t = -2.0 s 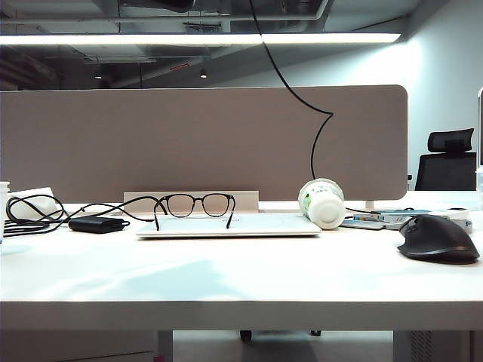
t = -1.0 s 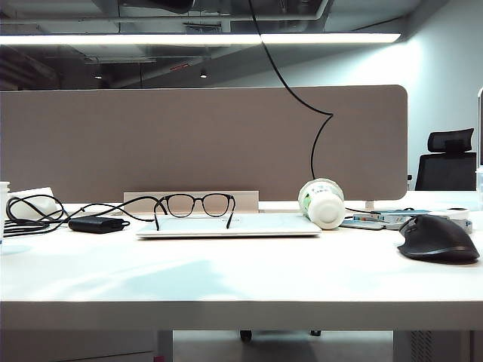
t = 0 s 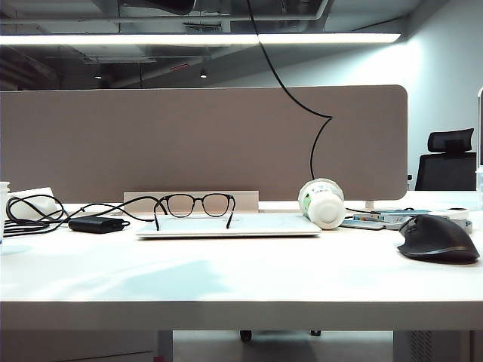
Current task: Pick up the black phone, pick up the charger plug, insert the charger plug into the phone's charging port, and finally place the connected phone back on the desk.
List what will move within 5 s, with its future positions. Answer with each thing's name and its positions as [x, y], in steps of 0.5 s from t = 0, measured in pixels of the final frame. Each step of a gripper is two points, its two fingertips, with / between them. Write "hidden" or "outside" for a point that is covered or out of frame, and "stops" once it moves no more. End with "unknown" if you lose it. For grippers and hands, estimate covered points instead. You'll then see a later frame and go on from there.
black phone: [166, 5] [166, 5] [170, 3] [159, 12] [206, 82] [248, 157] [265, 218] [264, 230] [260, 246] [261, 250] [262, 250]
black charger cable with plug: [309, 110] [308, 108] [313, 102] [295, 131] [284, 210] [332, 237] [370, 238] [384, 236] [393, 232] [398, 232] [398, 232]
white paper cup: [322, 204] [322, 204] [322, 204] [322, 204] [322, 204] [331, 203] [346, 203] [355, 204] stops
robot's left gripper: outside outside outside outside [227, 60]/[228, 57] [269, 147]/[271, 144] [282, 206]/[284, 203] [276, 220]/[284, 212] [250, 241]/[288, 207] [216, 196]/[259, 175] [204, 60]/[205, 60]

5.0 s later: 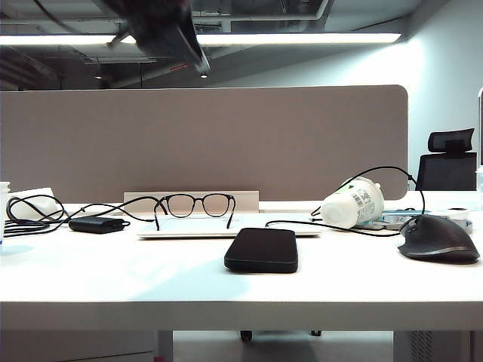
robot's left gripper: [204, 61]/[205, 60] outside [151, 40]/[152, 39] [148, 109]/[149, 109] [130, 130]/[131, 129] [108, 81]/[109, 80] [59, 37]/[60, 37] outside outside outside outside
robot's right gripper: outside outside outside [348, 80]/[350, 80] [379, 113]/[382, 112] stops

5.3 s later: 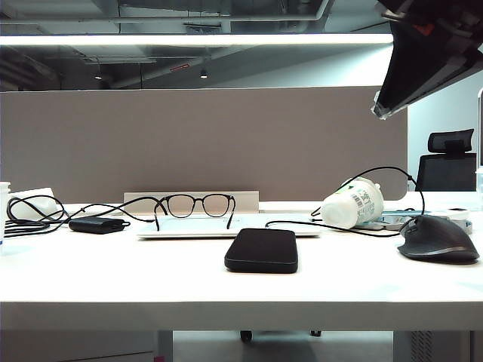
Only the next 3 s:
robot's right gripper: [378, 111]/[380, 111] [378, 112]/[380, 112] [396, 103]/[398, 103] outside outside outside outside

